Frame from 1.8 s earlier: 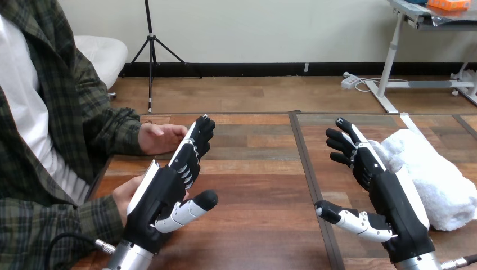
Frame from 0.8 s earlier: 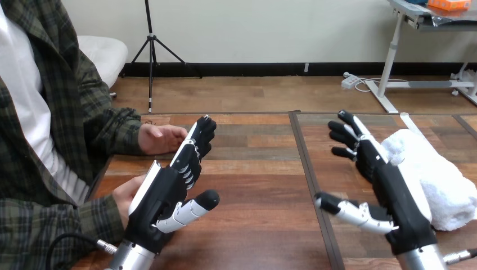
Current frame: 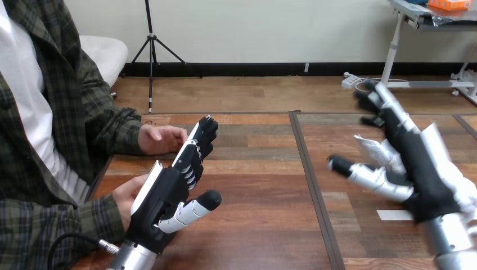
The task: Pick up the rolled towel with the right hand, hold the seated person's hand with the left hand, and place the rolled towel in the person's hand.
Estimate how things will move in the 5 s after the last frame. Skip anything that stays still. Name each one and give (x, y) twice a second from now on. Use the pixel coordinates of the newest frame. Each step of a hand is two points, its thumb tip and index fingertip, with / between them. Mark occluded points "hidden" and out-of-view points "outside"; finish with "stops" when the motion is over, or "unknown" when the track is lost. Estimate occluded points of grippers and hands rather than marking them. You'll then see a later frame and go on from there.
white rolled towel: (426, 178) (426, 178) (426, 178) (426, 178) (425, 180) (423, 182) (422, 184) (422, 186) (422, 187) stops
left robot hand: (216, 197)/(209, 117) (218, 197)/(210, 117) (220, 197)/(213, 117) (222, 198)/(215, 117) (222, 200)/(215, 120) (222, 203)/(214, 124) (222, 207)/(214, 127) (221, 211)/(212, 126) (220, 215)/(211, 126) (220, 218)/(209, 126) (220, 219)/(208, 127)
right robot hand: (330, 162)/(367, 84) (356, 134)/(398, 60) (376, 123)/(422, 64) (396, 112)/(446, 68) (400, 125)/(452, 92) (401, 145)/(452, 121) (402, 161)/(453, 146) (402, 167)/(451, 156) (403, 173)/(450, 165) (404, 178)/(448, 172) (407, 181)/(445, 166)
human hand on the right: (160, 139)/(186, 139) (160, 140)/(185, 142) (158, 141)/(183, 144) (156, 142)/(181, 147) (155, 142)/(180, 148) stops

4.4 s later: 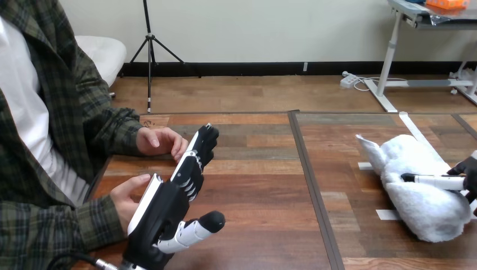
white rolled towel: (422, 188) (424, 189) (426, 190) (425, 188) (418, 177) (415, 153) (421, 126) (424, 117) (423, 118) (411, 125) (407, 110)
left robot hand: (220, 218)/(209, 125) (220, 219)/(209, 127) (219, 220)/(208, 128) (219, 221)/(207, 129) (219, 220)/(207, 129) (219, 220)/(208, 129) (219, 221)/(209, 129) (222, 225)/(208, 130) (225, 230)/(206, 131) (218, 234)/(192, 128) (199, 226)/(168, 113)
right robot hand: (403, 178)/(449, 173) (406, 180)/(446, 167) (409, 183)/(443, 161) (407, 181)/(440, 156) (400, 166)/(438, 147) (398, 140)/(441, 127) (405, 112)/(449, 104) (411, 103)/(452, 94) (411, 104)/(452, 94) (400, 113)/(441, 100) (397, 99)/(439, 84)

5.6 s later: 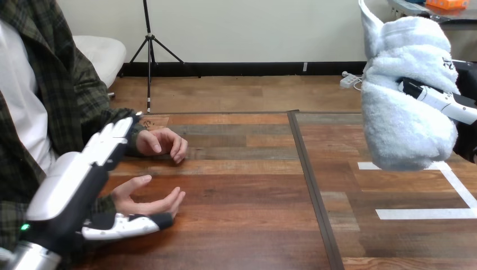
white rolled towel: (408, 94) (405, 100) (402, 104) (402, 100) (403, 94) (405, 88) (409, 81) (413, 75) (413, 71) stops
left robot hand: (170, 219)/(140, 113) (150, 225)/(125, 128) (140, 230)/(117, 140) (135, 235)/(117, 150) (133, 239)/(118, 161) (130, 244)/(119, 171) (125, 246)/(116, 177) (122, 247)/(113, 182) (118, 244)/(110, 179) (117, 239)/(109, 175) (120, 232)/(109, 168)
right robot hand: (400, 84)/(443, 66) (398, 91)/(440, 73) (395, 96)/(438, 76) (395, 94)/(439, 71) (396, 90)/(440, 65) (397, 86)/(443, 58) (399, 79)/(449, 50) (400, 73)/(454, 42) (400, 68)/(456, 37) stops
human hand on the left: (151, 178)/(180, 188) (152, 178)/(180, 188) (152, 178)/(180, 188) (152, 177)/(180, 188) (152, 177)/(180, 187) (152, 176)/(180, 186) (149, 175)/(178, 183) (147, 172)/(176, 179) (147, 164)/(175, 170) (145, 155)/(174, 159) (143, 144)/(173, 147)

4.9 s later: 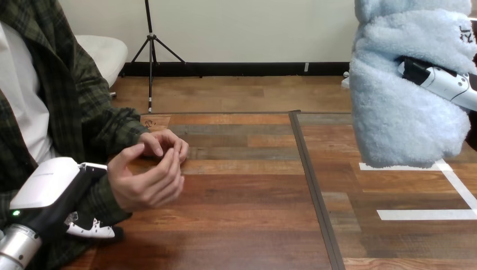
white rolled towel: (412, 70) (408, 74) (386, 89) (364, 104) (342, 115) (322, 119) (300, 128) (275, 154) (249, 175) (230, 186) (225, 184)
left robot hand: (120, 233)/(109, 169) (121, 225)/(108, 162) (127, 221)/(110, 158) (133, 218)/(112, 153) (141, 214)/(118, 149) (153, 211)/(131, 145) (166, 209)/(146, 142) (176, 208)/(157, 142) (180, 213)/(162, 147) (182, 217)/(162, 151) (182, 216)/(160, 151)
right robot hand: (400, 66)/(457, 34) (397, 69)/(455, 37) (374, 86)/(424, 53) (351, 102)/(393, 69) (329, 113)/(366, 80) (306, 115)/(341, 81) (286, 125)/(315, 90) (260, 151)/(285, 117) (237, 170)/(256, 133) (221, 181)/(236, 141) (212, 180)/(230, 143)
human hand on the left: (143, 146)/(173, 149) (140, 135)/(171, 139) (142, 131)/(175, 136) (144, 126)/(178, 132) (150, 120)/(187, 129) (165, 114)/(202, 128) (181, 108)/(213, 124) (198, 106)/(229, 118) (197, 106)/(240, 118) (193, 108)/(238, 121) (194, 112)/(219, 125)

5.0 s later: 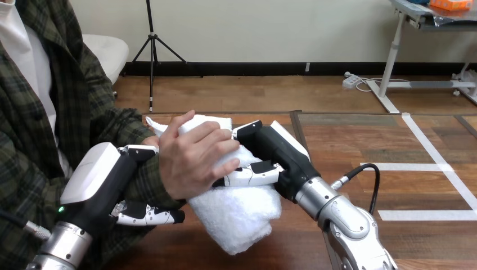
white rolled towel: (225, 184) (220, 186) (218, 185) (218, 184) (215, 178) (212, 172) (209, 167) (205, 161) (203, 158) (201, 155) (202, 151)
left robot hand: (182, 216)/(160, 151) (181, 213)/(158, 149) (183, 211)/(157, 147) (183, 210)/(157, 146) (181, 208)/(153, 144) (180, 205)/(151, 141) (179, 203)/(148, 139) (179, 204)/(146, 139) (184, 206)/(149, 143) (189, 208)/(154, 148) (191, 214)/(154, 152)
right robot hand: (212, 180)/(230, 143) (204, 183)/(222, 146) (203, 181)/(221, 145) (202, 180)/(221, 144) (200, 176)/(218, 141) (203, 168)/(214, 138) (208, 156)/(213, 126) (212, 146)/(217, 101) (218, 138)/(222, 89) (224, 131)/(227, 79) (237, 138)/(240, 87)
human hand on the left: (194, 112)/(219, 125) (204, 118)/(209, 125) (206, 118)/(207, 124) (204, 118)/(206, 124) (199, 114)/(202, 120) (193, 109)/(198, 116) (189, 106)/(195, 113) (185, 106)/(191, 113) (174, 122)/(192, 121) (162, 142)/(195, 132) (173, 159)/(212, 155)

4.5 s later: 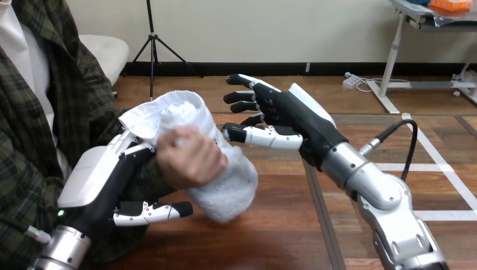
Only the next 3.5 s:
white rolled towel: (201, 155) (202, 151) (202, 149) (203, 154) (198, 149) (189, 140) (173, 124) (160, 110)
left robot hand: (189, 208)/(154, 148) (191, 214)/(154, 152) (192, 219)/(158, 155) (190, 219)/(169, 152) (185, 220)/(161, 141) (181, 219)/(161, 140) (181, 221)/(168, 139) (183, 222)/(174, 139)
right robot hand: (224, 131)/(227, 79) (237, 138)/(240, 87) (251, 144)/(254, 93) (267, 145)/(270, 95) (282, 148)/(284, 97) (296, 150)/(298, 98) (306, 151)/(307, 98) (310, 152)/(309, 96)
human hand on the left: (162, 142)/(195, 132) (173, 159)/(212, 155) (182, 175)/(227, 174) (185, 184)/(230, 179) (186, 186)/(226, 180) (182, 178)/(218, 172) (177, 161)/(208, 153) (172, 147)/(199, 136)
human hand on the right: outside outside (159, 144)/(177, 141) (162, 136)/(178, 133) (164, 124)/(184, 128) (165, 119)/(186, 123) outside outside

